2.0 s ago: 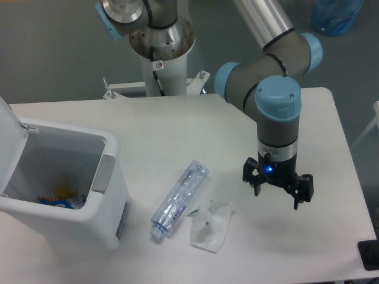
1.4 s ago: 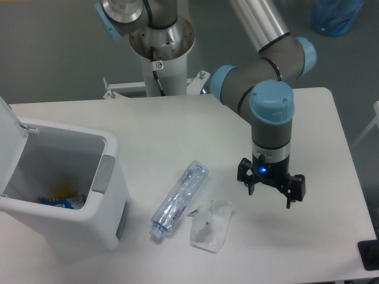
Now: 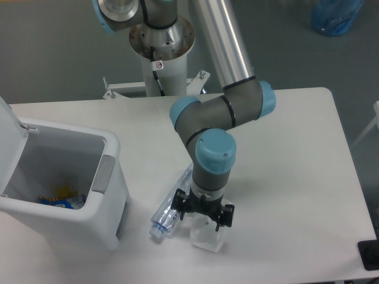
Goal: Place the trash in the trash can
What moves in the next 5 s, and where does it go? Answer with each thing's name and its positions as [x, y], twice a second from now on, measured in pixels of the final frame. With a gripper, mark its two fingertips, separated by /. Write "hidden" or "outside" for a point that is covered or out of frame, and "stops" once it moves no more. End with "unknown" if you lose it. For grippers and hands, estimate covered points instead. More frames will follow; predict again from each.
crumpled white plastic wrapper: [211, 225] [210, 225] [209, 222] [207, 226] [205, 240] [194, 240] [163, 226] [122, 210] [83, 193] [73, 186] [71, 187]
gripper: [218, 229]/[185, 219] [209, 232]/[183, 224] [193, 229]/[193, 229] [191, 238]/[191, 238] [194, 254]/[194, 254] [188, 248]/[188, 248] [161, 224]/[161, 224] [101, 212]/[101, 212] [63, 184]/[63, 184] [31, 179]/[18, 173] [49, 182]/outside

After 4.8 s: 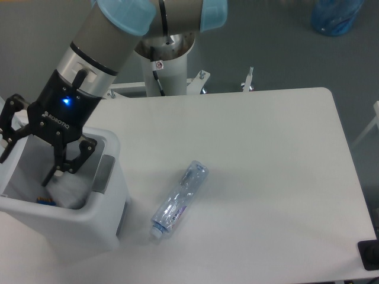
gripper: [48, 183]/outside [77, 200]/[29, 179] [171, 212]/[126, 197] [194, 230]/[152, 215] [193, 227]/[156, 210] [204, 226]/[171, 210] [196, 230]/[165, 214] [191, 232]/[161, 215] [183, 230]/[154, 213] [184, 229]/[156, 214] [186, 230]/[162, 216]

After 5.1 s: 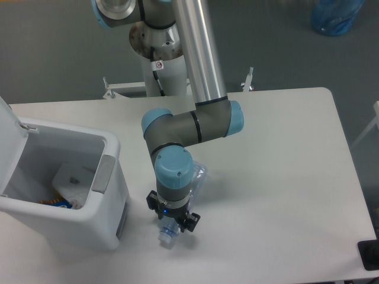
clear plastic bottle: [183, 204] [185, 206] [192, 218] [199, 237] [199, 250] [173, 242] [140, 233] [54, 216] [32, 202] [57, 174] [62, 175]
gripper: [185, 230]/[164, 218] [185, 232]/[165, 220] [191, 243]/[171, 232] [207, 262]/[184, 251] [211, 281]/[183, 271] [181, 268]/[148, 256] [157, 257]/[115, 243] [60, 249]/[17, 231] [40, 228]/outside [54, 207]/[10, 178] [88, 205]/[41, 177]

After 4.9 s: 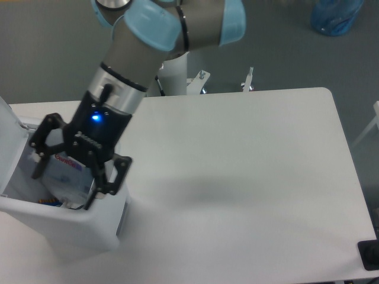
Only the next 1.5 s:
gripper: [81, 205]/[34, 177] [160, 206]/[112, 184] [230, 182]/[185, 167] [259, 167]/[218, 157]

